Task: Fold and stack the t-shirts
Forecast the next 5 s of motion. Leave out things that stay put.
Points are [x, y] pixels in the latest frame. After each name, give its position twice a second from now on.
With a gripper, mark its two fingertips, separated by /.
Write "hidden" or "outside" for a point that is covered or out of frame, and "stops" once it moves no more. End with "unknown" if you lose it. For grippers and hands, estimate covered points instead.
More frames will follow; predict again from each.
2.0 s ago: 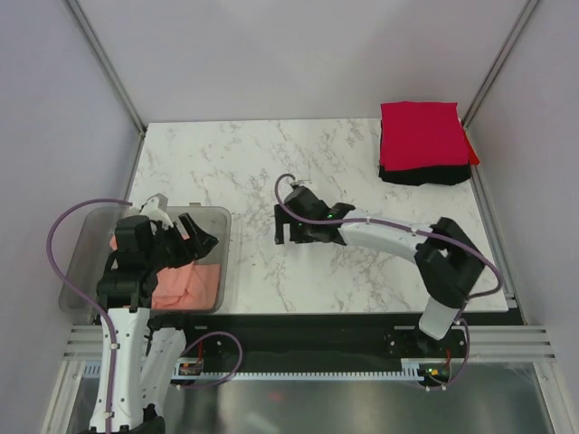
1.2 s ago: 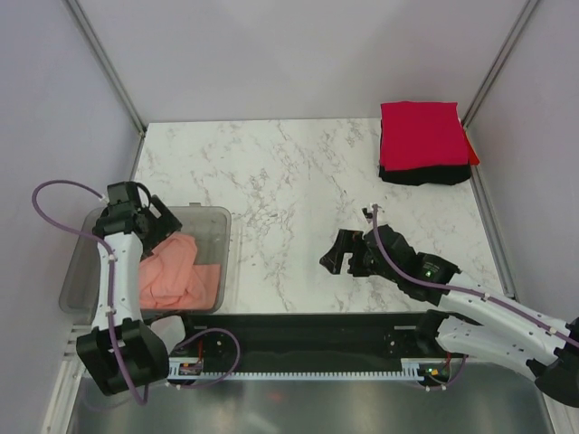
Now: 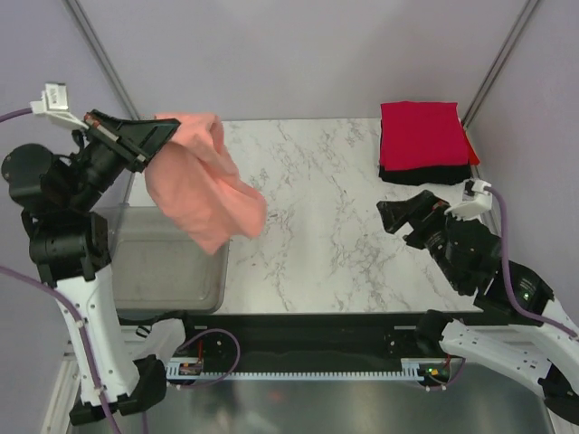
salmon pink t-shirt: [203, 182] [318, 210] [334, 237] [337, 241] [337, 241] [338, 243] [338, 243] [335, 228] [326, 228] [321, 245] [321, 246]
robot's left gripper: [178, 119]/[178, 119] [311, 187]/[311, 187] [266, 267]/[291, 264] [235, 256]/[260, 258] [244, 254]/[274, 253] [266, 229]/[288, 222] [289, 227]/[305, 220] [292, 205]/[292, 205] [254, 160]/[254, 160] [227, 258]/[249, 247] [221, 254]/[243, 247]
robot's right gripper: [378, 202]/[405, 213] [389, 202]/[422, 215] [379, 222]/[414, 231] [345, 184]/[375, 187] [344, 196]/[361, 195] [358, 202]/[358, 202] [357, 202]/[357, 202] [363, 193]/[363, 193] [423, 146]/[423, 146] [393, 226]/[421, 239] [369, 240]/[393, 248]

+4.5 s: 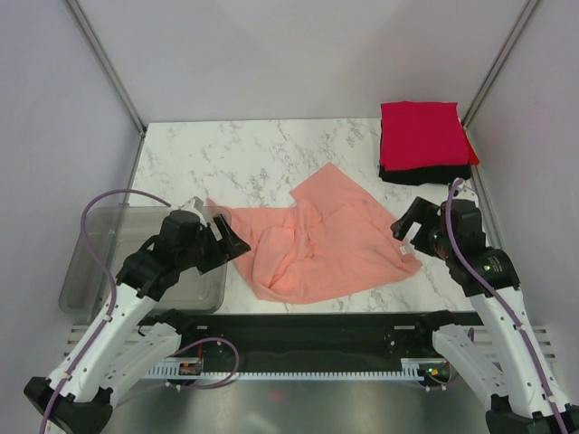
salmon pink t-shirt: [321, 246] [321, 246] [321, 246] [321, 246] [321, 246] [322, 244] [328, 236] [333, 230] stops
robot's left gripper: [227, 258]/[249, 247] [221, 254]/[243, 247] [214, 252]/[237, 247] [215, 252]/[238, 248] [216, 252]/[238, 249] [216, 252]/[238, 248] [217, 252]/[239, 248] [248, 248]/[266, 245] [269, 230]/[285, 227] stops
robot's right gripper: [393, 226]/[421, 239] [369, 240]/[393, 248] [345, 209]/[366, 211] [345, 203]/[357, 204] [351, 203]/[351, 203] [355, 198]/[355, 198] [434, 195]/[434, 195] [443, 236]/[443, 236] [432, 234]/[432, 234] stops

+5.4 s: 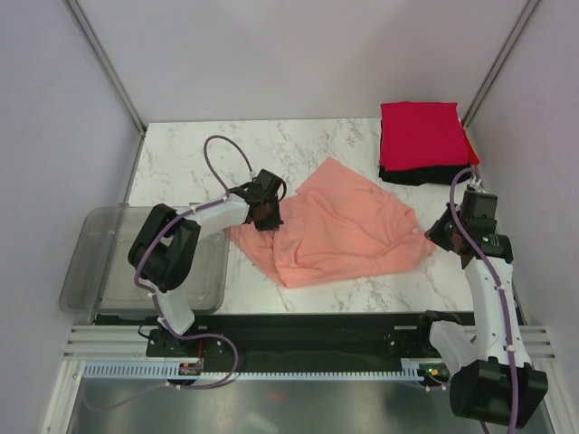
salmon pink t-shirt: [333, 231] [337, 223] [321, 196] [371, 263] [367, 249] [330, 246] [331, 246] [345, 231] [350, 226] stops
robot's left gripper: [278, 228]/[278, 228] [265, 180]/[265, 180] [186, 165]/[186, 165] [150, 180]/[150, 180] [229, 143]/[229, 143] [242, 191]/[265, 175] [258, 231]/[283, 221] [273, 220]/[297, 211] [286, 198]/[312, 189] [236, 255]/[261, 246] [246, 246]/[265, 238]
robot's right gripper: [427, 233]/[427, 233] [431, 200]/[431, 200] [516, 153]/[516, 153] outside [453, 77]/[453, 77] [411, 124]/[442, 136] [362, 224]/[389, 235] [390, 192]/[410, 209] [404, 177]/[428, 191] [373, 209]/[400, 221] [362, 237]/[389, 247]

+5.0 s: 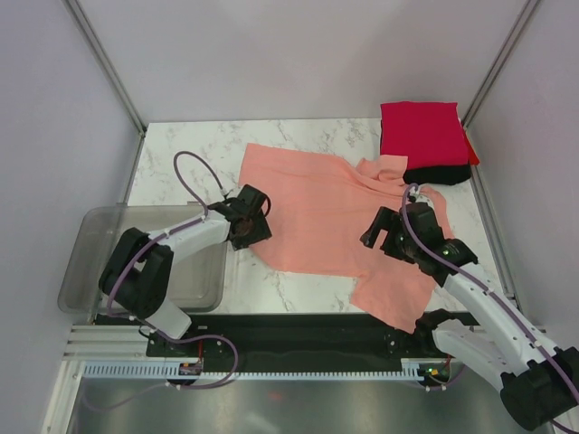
salmon pink t-shirt: [350, 226] [351, 226] [364, 228] [363, 228] [363, 228] [363, 228] [363, 228] [359, 228] [346, 231] [340, 230] [335, 217]
robot's left gripper: [247, 245]/[265, 237] [259, 231]/[259, 231] [288, 183]/[304, 182] [276, 202]/[293, 202] [271, 208]/[281, 207] [278, 211]/[287, 210] [284, 209]/[284, 209] [260, 208]/[260, 208] [235, 252]/[235, 252] [231, 264]/[231, 264] [233, 260]/[233, 260]
robot's right gripper: [362, 238]/[389, 248] [362, 242]/[390, 251] [361, 246]/[388, 254] [360, 246]/[387, 254] [360, 248]/[387, 256] [360, 250]/[388, 258] [360, 252]/[388, 260] [365, 255]/[394, 263] [368, 253]/[396, 262] [364, 239]/[392, 247] [361, 205]/[387, 211]

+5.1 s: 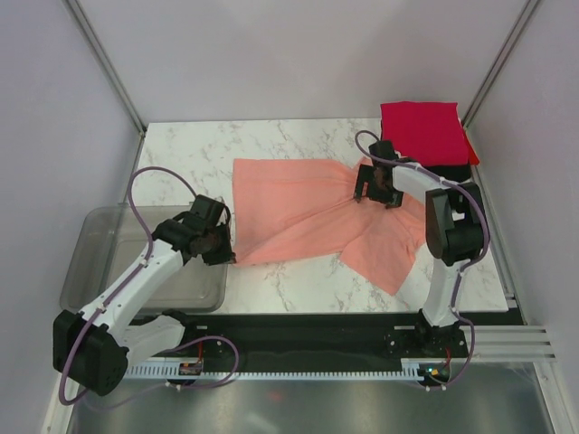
salmon pink t-shirt: [335, 215] [337, 216] [338, 216] [337, 215] [336, 213] [337, 226] [335, 232] [333, 227] [338, 221] stops
robot's left gripper: [234, 260]/[234, 260] [236, 256]/[236, 256] [236, 255]/[236, 255] [236, 253]/[236, 253] [237, 254]/[237, 254] [234, 263]/[234, 263] [233, 269]/[233, 269] [230, 241]/[230, 241] [233, 227]/[233, 227] [235, 224]/[235, 224] [225, 216]/[247, 205]
robot's right gripper: [361, 201]/[387, 206] [373, 230]/[402, 241] [377, 274]/[401, 288] [376, 286]/[382, 289] [394, 254]/[394, 254] [439, 252]/[439, 252] [428, 255]/[428, 255] [403, 223]/[403, 223] [411, 198]/[411, 198] [411, 192]/[411, 192] [402, 182]/[431, 190]

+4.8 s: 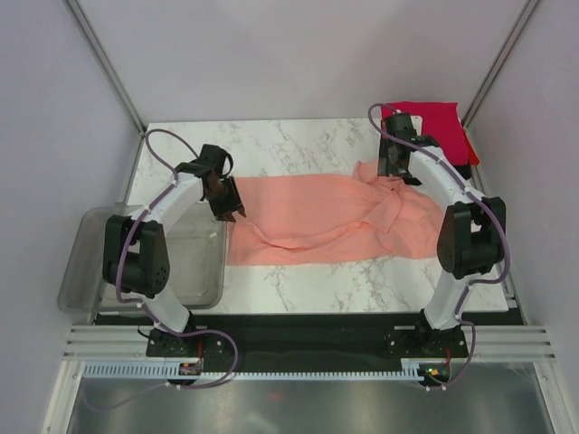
clear plastic bin: [145, 258] [147, 259] [164, 259] [169, 258] [168, 258] [167, 258] [192, 237] [202, 239] [203, 240] [198, 237] [168, 224]
robot's left gripper: [233, 220]/[243, 215] [213, 236]/[236, 225] [239, 266]/[262, 259] [246, 241]/[266, 236] [244, 255]/[275, 255] [233, 261]/[251, 264] [249, 265]/[250, 265] [228, 235]/[257, 254] [208, 201]/[237, 189] [237, 204]/[245, 199] [209, 211]/[211, 211]
robot's right gripper: [392, 174]/[420, 176] [434, 233]/[454, 250] [426, 243]/[440, 257] [436, 246]/[436, 246] [437, 251]/[437, 251] [432, 250]/[432, 250] [431, 250]/[431, 250] [429, 249]/[429, 249] [427, 249]/[427, 249] stops

